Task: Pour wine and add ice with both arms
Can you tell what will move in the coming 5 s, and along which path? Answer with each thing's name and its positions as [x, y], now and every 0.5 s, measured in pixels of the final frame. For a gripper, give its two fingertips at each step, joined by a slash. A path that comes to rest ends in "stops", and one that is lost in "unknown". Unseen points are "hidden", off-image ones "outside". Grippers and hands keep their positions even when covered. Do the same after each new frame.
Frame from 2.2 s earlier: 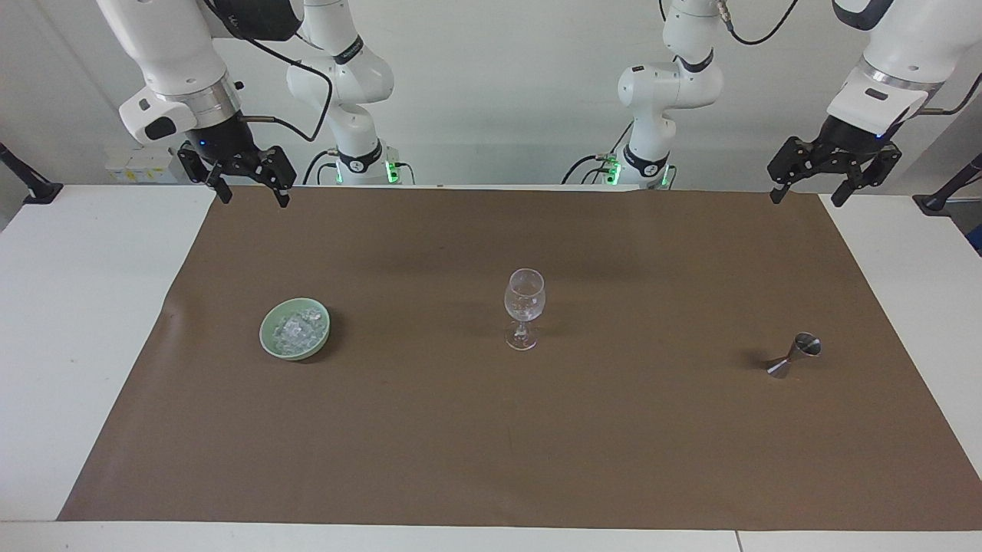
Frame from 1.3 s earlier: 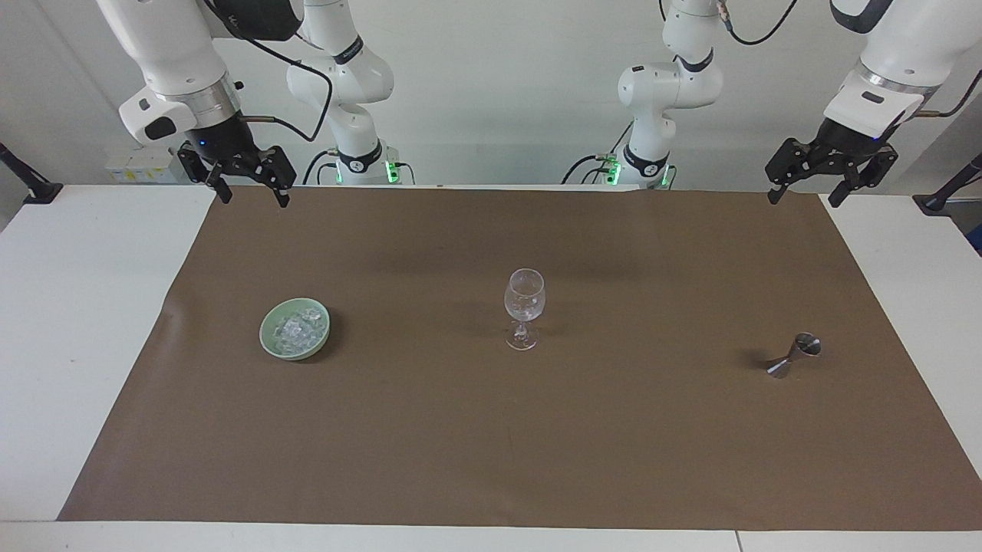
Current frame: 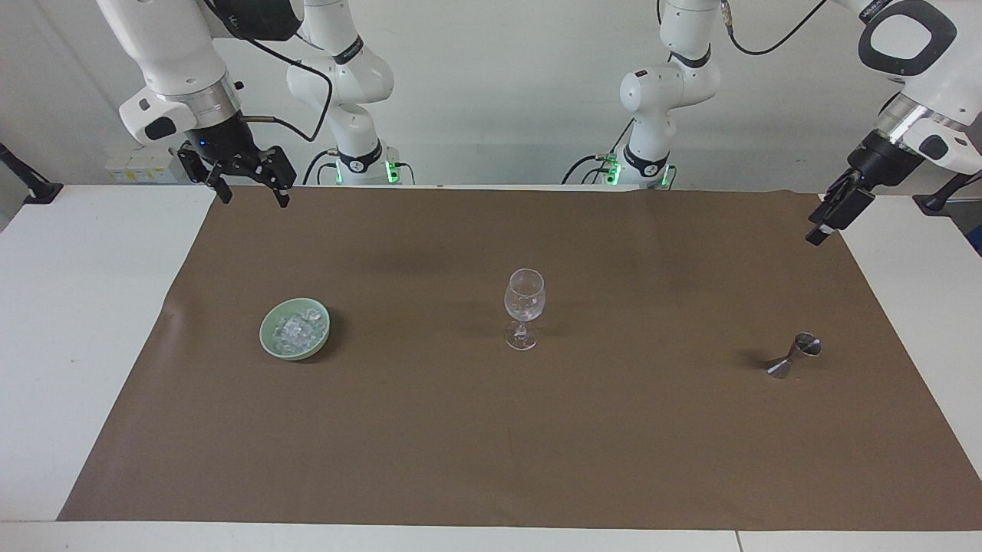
robot's left gripper: [813, 240]/[815, 221] [836, 261]/[818, 240] [865, 276]/[829, 253] [868, 291]/[822, 268] [868, 311]/[820, 287] [868, 324]/[818, 300] [865, 333]/[816, 309] [848, 345]/[802, 321] [842, 350]/[796, 326] [834, 356]/[789, 333] [830, 363]/[784, 341]

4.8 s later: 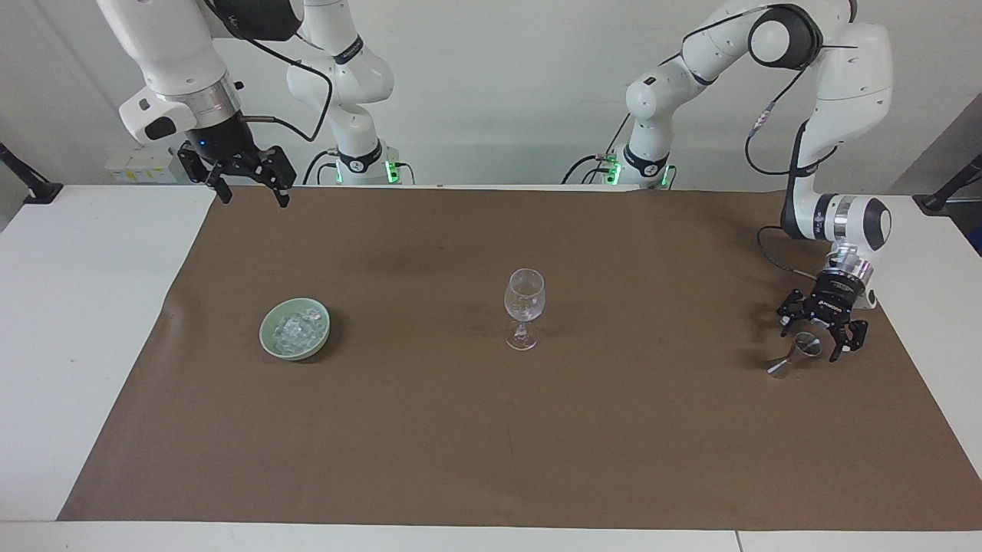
robot's left gripper: [833, 359]/[787, 337] [827, 366]/[781, 343] [823, 368]/[777, 346] [820, 369]/[776, 348] [817, 370]/[780, 352] [814, 371]/[780, 355] stops

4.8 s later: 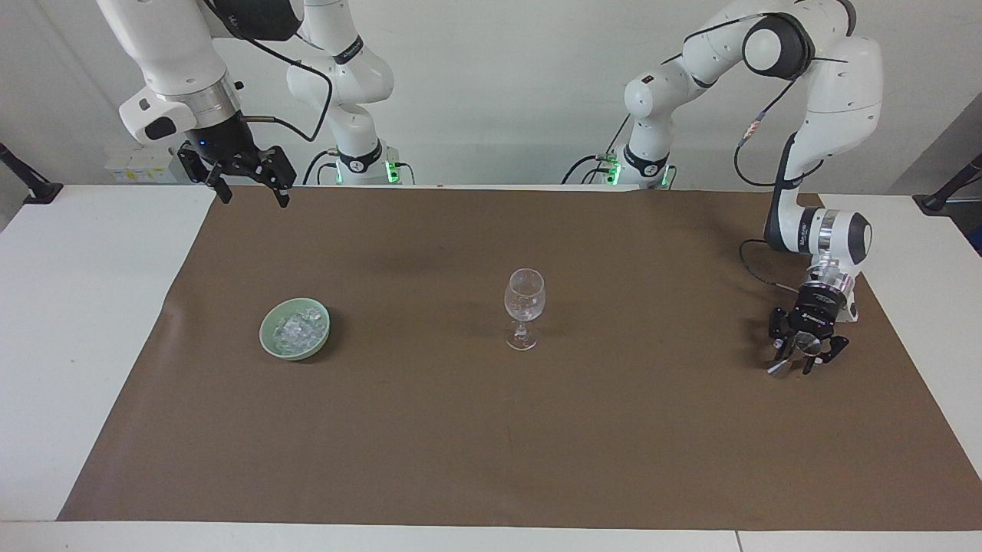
metal jigger: [793, 356] [793, 356] [793, 356] [795, 357] [796, 357] [797, 357] [798, 357] [798, 357] [804, 355] [805, 354] [767, 353]
robot's left gripper: [808, 372]/[781, 359] [808, 371]/[783, 359] [806, 371]/[784, 360] [805, 370]/[786, 361] [803, 370]/[788, 362] [801, 369]/[789, 363] [800, 369]/[790, 364] [800, 369]/[790, 364] [808, 368]/[796, 363] [804, 368]/[793, 363] [771, 368]/[759, 363]

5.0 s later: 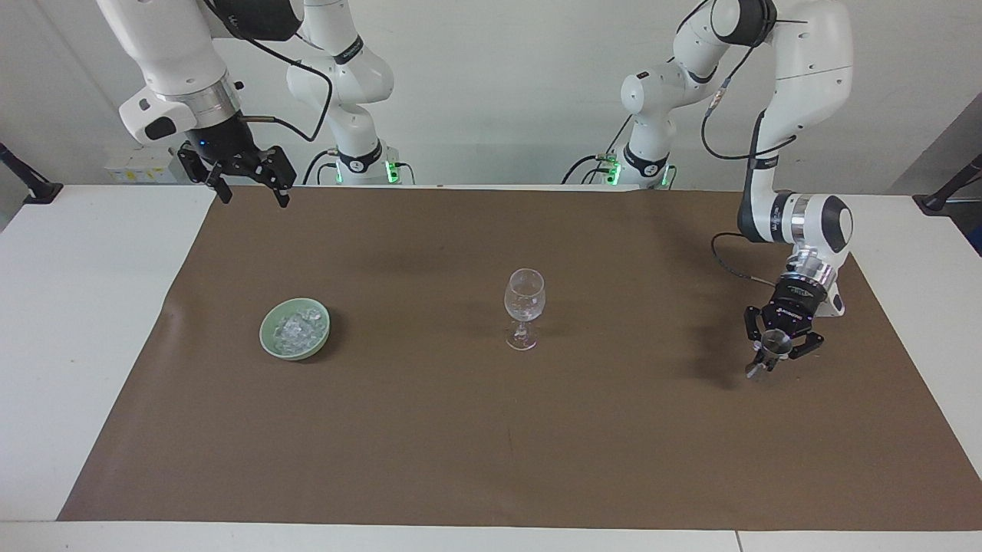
metal jigger: [767, 353] [766, 353] [696, 337] [642, 320] [609, 309] [589, 303] [575, 299] [570, 296] stops
robot's left gripper: [773, 369]/[761, 363] [730, 363]/[718, 358] [675, 346]/[664, 341] [634, 332]/[624, 327] [609, 324]/[599, 319] [588, 316]/[579, 311] [579, 313]/[571, 308] [575, 311]/[567, 306] [570, 309]/[563, 305] stops

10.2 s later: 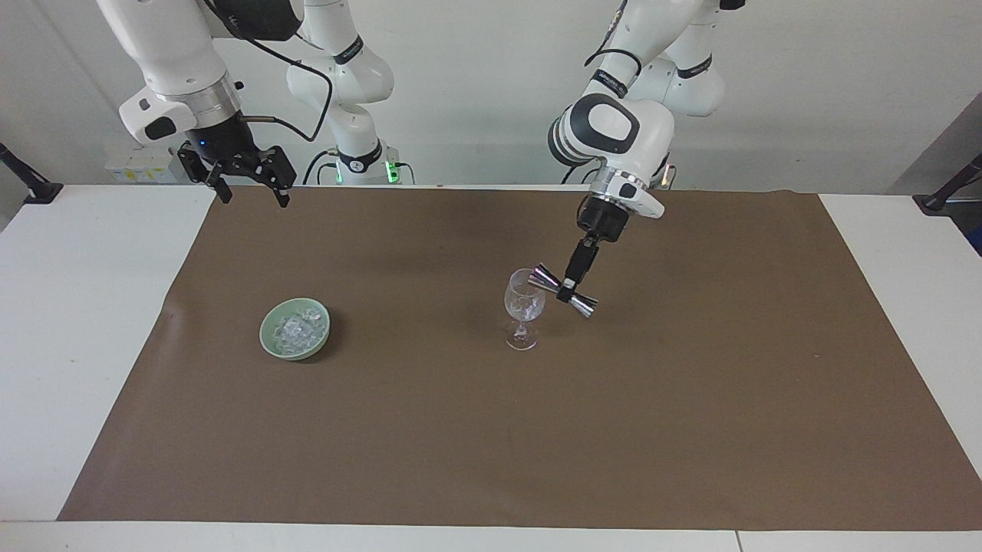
metal jigger: [563, 291] [563, 291] [559, 289] [560, 288] [561, 288] [561, 289] [607, 304] [710, 300] [763, 295] [792, 301] [795, 311]
robot's left gripper: [564, 301]/[564, 302] [562, 300]/[564, 301] [559, 299]/[561, 300] [560, 298]/[563, 299] [557, 296]/[560, 298] [567, 301]/[569, 302] [638, 318]/[635, 318] [727, 310]/[718, 310] [776, 307]/[763, 306] [803, 314]/[789, 313] [799, 329]/[787, 327]
robot's right gripper: [230, 199]/[283, 203] [230, 199]/[283, 203] [230, 199]/[283, 203] [230, 199]/[283, 203] [229, 200]/[282, 203] [231, 203]/[285, 205] [234, 234]/[288, 234] [247, 287]/[299, 278] [264, 321]/[312, 309] [270, 330]/[314, 318] [279, 329]/[308, 321]

